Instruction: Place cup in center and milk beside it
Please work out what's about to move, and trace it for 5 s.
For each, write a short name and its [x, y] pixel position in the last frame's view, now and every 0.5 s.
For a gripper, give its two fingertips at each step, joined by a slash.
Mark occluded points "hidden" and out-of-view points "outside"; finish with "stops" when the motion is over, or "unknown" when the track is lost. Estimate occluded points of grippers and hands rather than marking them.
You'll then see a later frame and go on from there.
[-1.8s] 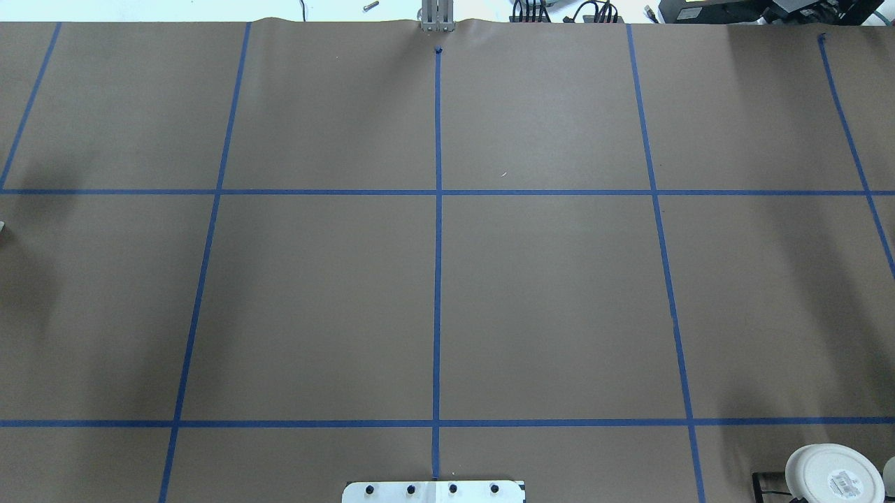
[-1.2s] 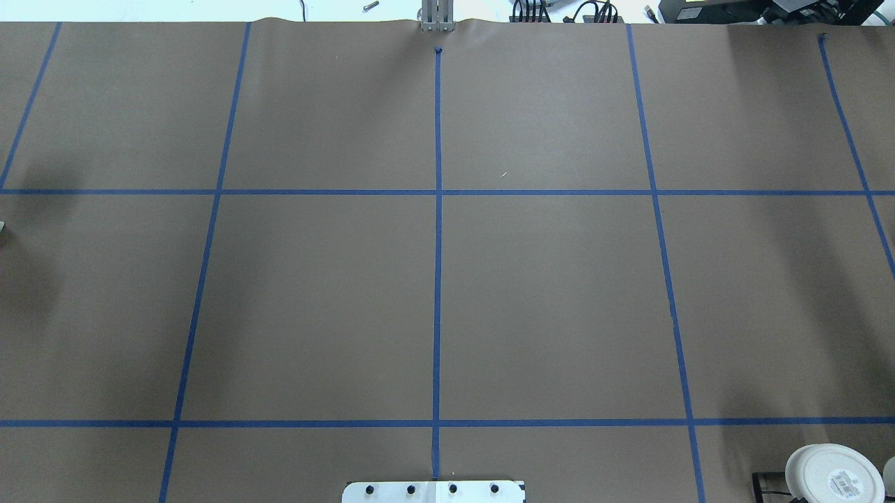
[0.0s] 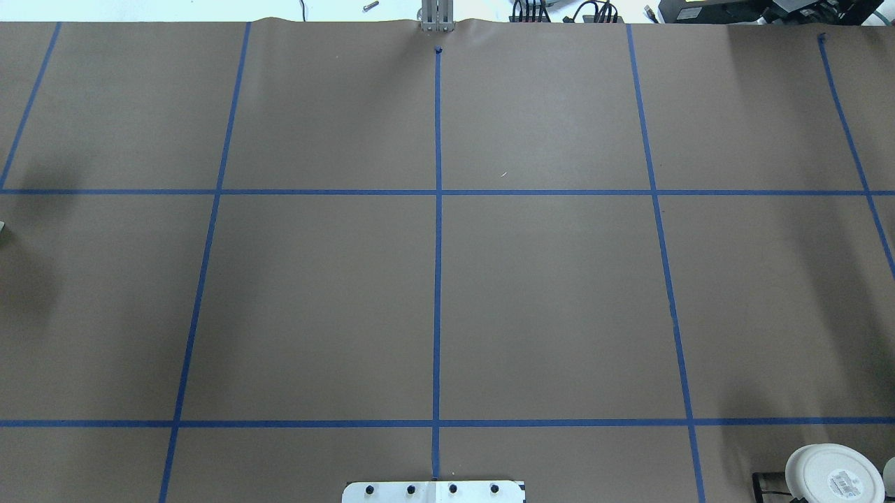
white mug: hidden hidden hidden hidden hidden [853, 187] [755, 158] [577, 188] [468, 250] [436, 263] [435, 270]
robot's right gripper: outside outside outside outside outside [842, 169]/[844, 168] [665, 153]/[667, 153] [519, 189]/[521, 189] [440, 249]/[442, 249] [413, 272]/[415, 271] [411, 275]/[414, 274]

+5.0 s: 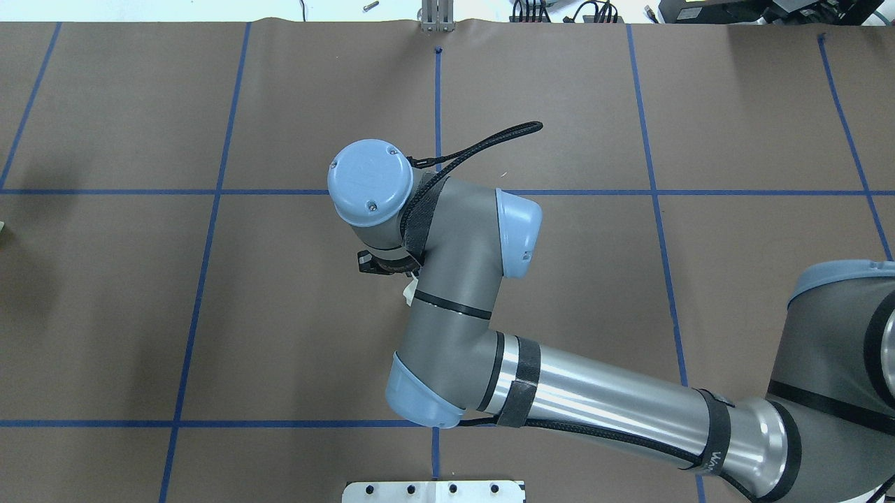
robot's right gripper: [411, 275]/[414, 274] [400, 273]/[427, 266] [394, 196]/[454, 185] [559, 86]/[615, 65] [792, 65]/[844, 38] outside outside outside stops

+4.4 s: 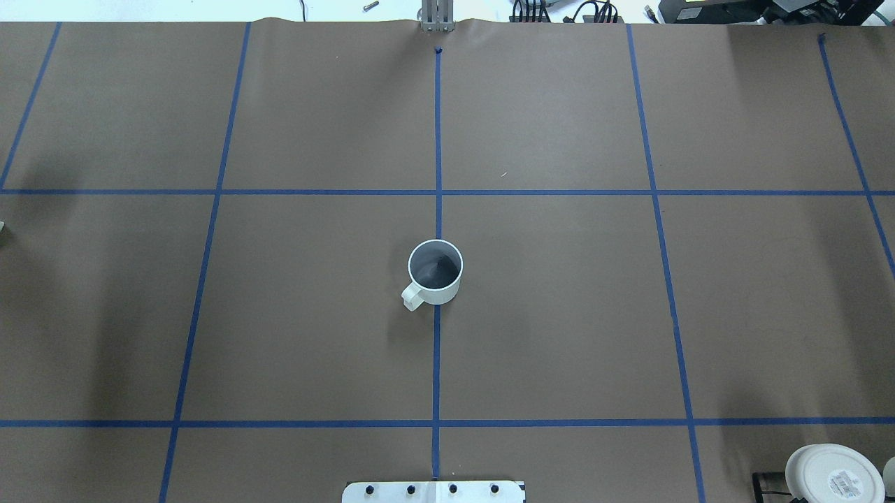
blue and white milk carton: [1, 225] [1, 225] [1, 224] [1, 222] [4, 209] [11, 168] [105, 144] [243, 184] [320, 222] [342, 239] [364, 255]
robot's left gripper: outside outside outside outside outside outside [58, 124]/[88, 123] [226, 164]/[258, 162] [314, 223]/[345, 222] [349, 241]/[380, 240] [348, 244]/[385, 242]

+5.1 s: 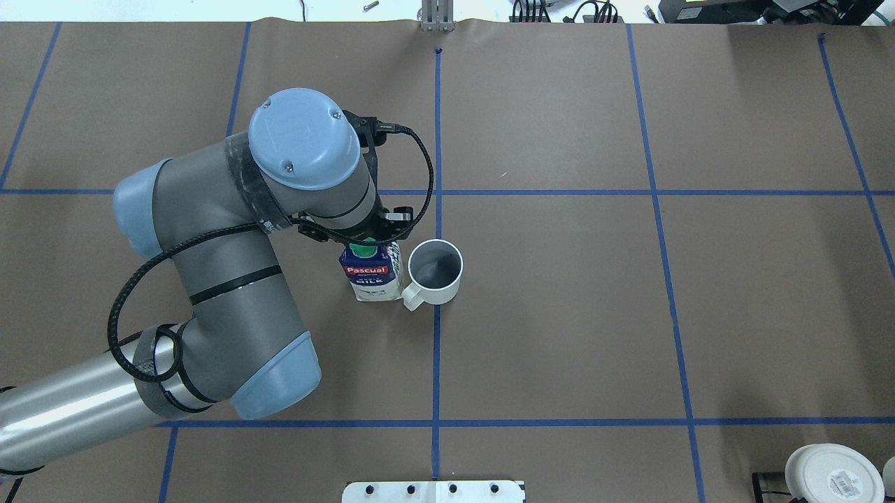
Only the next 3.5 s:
robot's left gripper: [339, 241]/[391, 239] [268, 180]/[336, 188] [46, 94]/[116, 112] outside outside outside stops

